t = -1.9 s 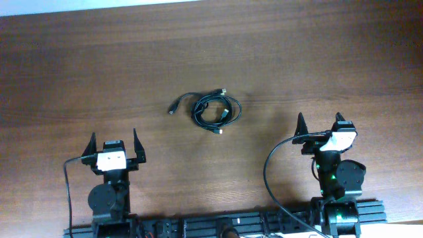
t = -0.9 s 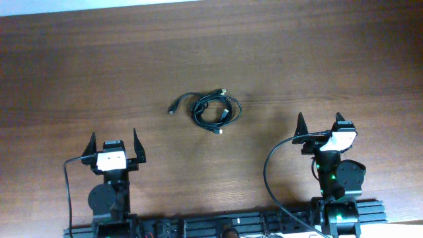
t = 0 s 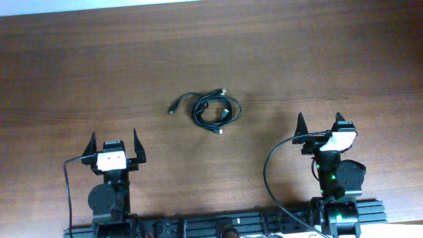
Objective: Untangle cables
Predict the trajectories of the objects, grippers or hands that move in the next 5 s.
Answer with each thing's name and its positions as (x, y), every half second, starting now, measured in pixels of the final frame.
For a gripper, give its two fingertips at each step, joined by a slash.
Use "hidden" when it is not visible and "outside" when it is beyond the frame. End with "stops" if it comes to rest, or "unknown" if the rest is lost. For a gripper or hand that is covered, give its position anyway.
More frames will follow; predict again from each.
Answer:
left gripper: (94, 132)/(134, 128) (94, 132)/(134, 128) (94, 132)/(134, 128) (94, 132)/(134, 128) (94, 132)/(134, 128) (94, 132)/(134, 128) (94, 132)/(134, 128) (92, 127)/(134, 125) (90, 116)/(137, 120) (89, 96)/(138, 105) (93, 82)/(143, 95)
right gripper: (301, 112)/(338, 112) (301, 112)/(338, 112) (301, 112)/(338, 112) (301, 112)/(338, 112) (301, 112)/(338, 112) (301, 112)/(338, 112) (301, 112)/(338, 112) (303, 109)/(343, 108) (311, 110)/(357, 105) (314, 121)/(363, 108) (305, 138)/(351, 114)

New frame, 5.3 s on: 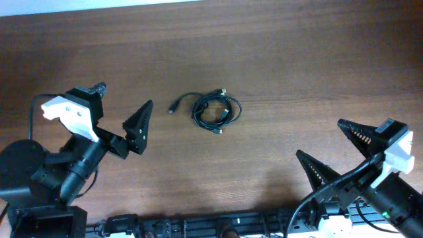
thick black cable: (211, 107) (211, 107) (211, 107) (211, 107) (211, 107) (213, 105) (220, 95) (216, 81) (200, 65) (190, 58) (176, 54)
black cable with gold plug: (214, 110) (214, 110) (214, 110) (214, 110) (214, 110) (216, 109) (223, 100) (217, 93) (205, 93) (203, 96) (181, 85)
thin black cable: (216, 111) (216, 111) (216, 111) (216, 111) (216, 111) (218, 109) (225, 101) (218, 94) (206, 95) (203, 97) (180, 86)
left gripper: (104, 83)/(151, 100) (113, 90)/(156, 104) (122, 97)/(161, 108) (129, 101)/(165, 108) (133, 100)/(167, 104) (134, 99)/(167, 102) (135, 101)/(168, 104) (136, 105)/(168, 107) (137, 110)/(169, 112) stops
right gripper: (297, 151)/(339, 121) (277, 132)/(305, 108) (257, 113)/(270, 95) (241, 103)/(246, 90) (232, 107)/(236, 98) (229, 105)/(232, 102) (230, 91)/(234, 89) (222, 68)/(226, 65) (200, 31)/(204, 26) (188, 9)/(191, 4) outside

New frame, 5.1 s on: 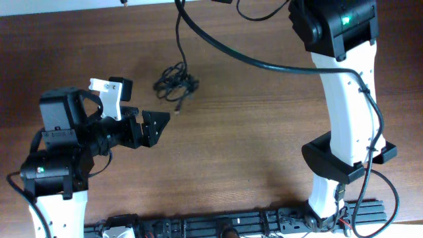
thick black cable: (173, 53) (180, 56) (188, 59) (174, 71) (140, 64) (121, 52) (121, 44) (122, 38) (122, 32) (116, 25) (73, 34)
black cable with gold plug: (176, 83) (188, 94) (199, 106) (197, 111) (182, 102) (161, 87) (151, 77) (151, 69) (166, 56) (193, 38) (250, 41)
thin black cable: (176, 83) (188, 94) (199, 106) (199, 113) (184, 103) (161, 89) (151, 78) (150, 71) (163, 59) (187, 45) (243, 50)
left gripper: (138, 110)/(170, 115) (165, 92)/(185, 97) (194, 74)/(202, 78) (182, 67)/(187, 71) (151, 47)/(157, 52) (139, 25)/(145, 30) (135, 9)/(141, 13) (126, 0)/(132, 2) (106, 0)/(113, 0) (58, 0)/(66, 0) (17, 0)/(25, 0)
right gripper: outside outside outside (233, 2)/(239, 0) (218, 31)/(233, 19) (199, 74)/(217, 59) (193, 87)/(211, 76) (187, 80)/(200, 71) (193, 57)/(197, 51) (236, 39)/(239, 34) (290, 32)/(293, 28)

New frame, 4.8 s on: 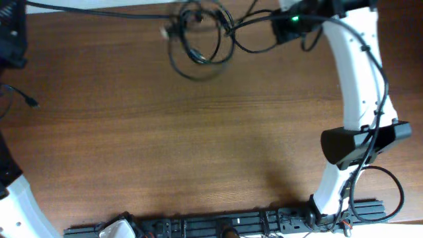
thick black cable: (106, 23) (23, 50) (50, 46) (69, 40) (100, 47) (144, 52) (165, 47) (185, 40) (188, 40) (197, 41) (226, 45)
black cable with gold plug: (210, 34) (309, 50) (302, 50) (225, 56) (216, 66) (214, 65) (215, 65) (215, 65) (217, 65) (219, 63) (222, 62)
thin black cable: (200, 45) (307, 57) (301, 56) (213, 56) (186, 102) stops
left gripper: (17, 0)/(25, 0) outside (28, 0)/(36, 0) (51, 0)/(58, 0) (95, 8)/(101, 11) (153, 21)/(158, 26) (173, 18)/(177, 23) (191, 9)/(195, 15) (197, 13)/(201, 19) (199, 19)/(206, 24) (200, 25)/(208, 30)
right gripper: (272, 32)/(276, 26) (316, 33)/(320, 30) (266, 34)/(271, 33) (194, 51)/(198, 45) (193, 61)/(205, 56) (195, 63)/(212, 52) (199, 65)/(215, 45) (200, 61)/(213, 40) (203, 50)/(208, 42) (213, 34)/(217, 28) (223, 20)/(227, 15)

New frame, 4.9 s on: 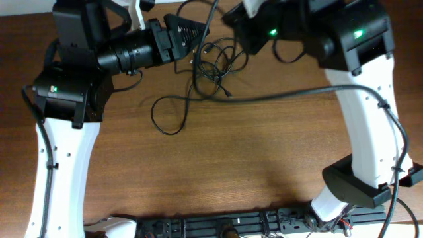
thick black cable: (205, 43) (311, 51) (418, 59) (411, 100) (411, 90) (411, 84) (410, 93) stops
left gripper: (200, 24)/(209, 29) (199, 31)/(207, 36) (198, 38)/(205, 43) (198, 44)/(205, 49) (198, 47)/(205, 51) (197, 50)/(203, 54) (193, 56)/(199, 62) stops
right gripper: (223, 20)/(227, 15) outside outside outside outside (359, 18)/(369, 8) (269, 44)/(279, 23) (238, 73)/(242, 50) (226, 69)/(234, 46) (232, 68)/(236, 51) (228, 73)/(232, 63)

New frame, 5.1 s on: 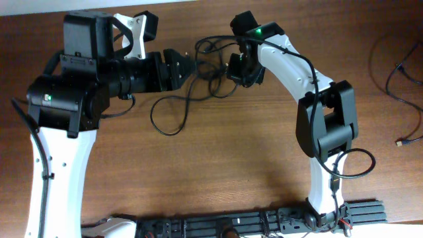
black cable with gold plug: (215, 67) (218, 46) (210, 33) (202, 31) (198, 29) (211, 20) (223, 30) (219, 37) (245, 31) (325, 30) (383, 56)
thin black cable: (185, 100) (197, 89) (212, 74) (224, 76) (232, 80) (231, 79) (240, 97) (233, 112) (238, 112) stops
left gripper: (192, 59)/(197, 65) (191, 61)/(196, 67) (191, 64)/(196, 70) (186, 64)/(191, 69) (184, 63)/(189, 68) (194, 64)/(200, 70) (194, 65)/(200, 71) (195, 67)/(200, 73) stops
right gripper: (227, 74)/(231, 66) (230, 32)/(234, 26) (243, 10)/(247, 4) outside outside outside outside (248, 0)/(252, 0) (251, 0)/(255, 0) outside outside

